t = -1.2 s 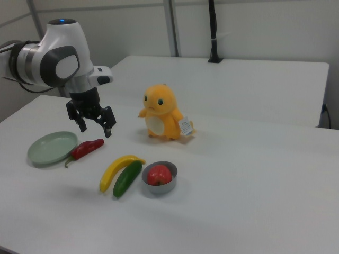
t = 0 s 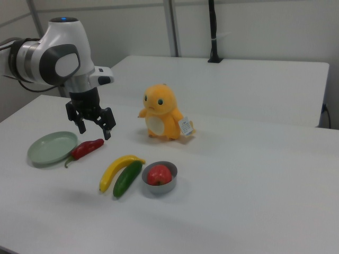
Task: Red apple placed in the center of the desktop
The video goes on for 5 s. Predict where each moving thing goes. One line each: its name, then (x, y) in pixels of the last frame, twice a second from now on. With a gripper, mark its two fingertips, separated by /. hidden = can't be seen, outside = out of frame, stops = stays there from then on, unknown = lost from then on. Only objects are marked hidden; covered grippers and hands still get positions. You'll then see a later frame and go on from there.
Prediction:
red apple: (159, 176) (159, 176) (159, 176) (159, 176) (159, 176) (160, 176) (160, 176) (161, 174) (152, 161) (125, 151) (96, 142)
gripper: (107, 138)/(84, 133) (118, 140)/(96, 133) (140, 136)/(116, 132) (160, 142)/(133, 142) (170, 160)/(143, 164) (169, 170)/(143, 175) (170, 173)/(151, 178) (170, 173)/(151, 177) (159, 159)/(141, 164) (139, 143)/(120, 146) (99, 143)/(83, 141)

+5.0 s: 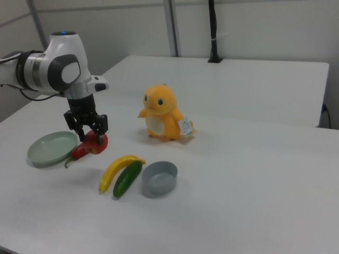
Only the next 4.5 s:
red apple: (95, 142) (94, 146) (94, 150) (92, 153) (87, 155) (84, 156) stops
gripper: (99, 143)/(83, 141) (91, 154)/(77, 150) (94, 154)/(81, 149) (95, 156)/(82, 151) (99, 154)/(80, 147) (106, 134)/(87, 127) (119, 124)/(99, 117) (127, 118)/(108, 107) (124, 119)/(104, 111) (125, 121)/(104, 113)

